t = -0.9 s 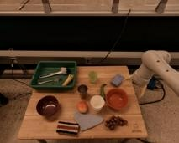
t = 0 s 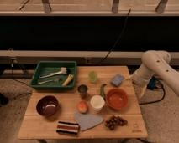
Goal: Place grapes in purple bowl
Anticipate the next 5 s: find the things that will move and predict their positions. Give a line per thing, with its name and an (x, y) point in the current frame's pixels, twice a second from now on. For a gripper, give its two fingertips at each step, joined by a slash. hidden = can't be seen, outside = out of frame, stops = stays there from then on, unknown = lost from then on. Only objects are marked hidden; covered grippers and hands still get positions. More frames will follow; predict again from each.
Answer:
bunch of dark grapes: (115, 123) (115, 123) (115, 123) (115, 123) (115, 123) (115, 123) (115, 123) (115, 123) (115, 123) (115, 124) (119, 123)
robot's right gripper: (136, 97)/(120, 84) (136, 97)/(120, 84) (136, 97)/(120, 84) (136, 97)/(120, 84) (136, 102)/(119, 89) (137, 119)/(118, 104) (128, 128)/(110, 114) (125, 128)/(107, 114) (123, 128)/(107, 117) (118, 125)/(112, 121) (122, 124)/(118, 121)

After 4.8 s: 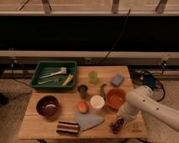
bunch of dark grapes: (118, 125) (122, 120) (124, 115) (121, 111) (117, 108) (102, 103) (80, 97) (65, 98) (55, 99) (50, 100) (47, 101)
robot's right gripper: (120, 125)/(115, 122) (125, 121)/(120, 118) (125, 112)/(120, 109) (123, 111)/(118, 108) (121, 109)/(116, 106) (103, 101)/(97, 99) (81, 97)/(75, 95) (62, 96)/(56, 96) (56, 99)/(50, 98) (51, 100)/(46, 99) (50, 102)/(39, 101)

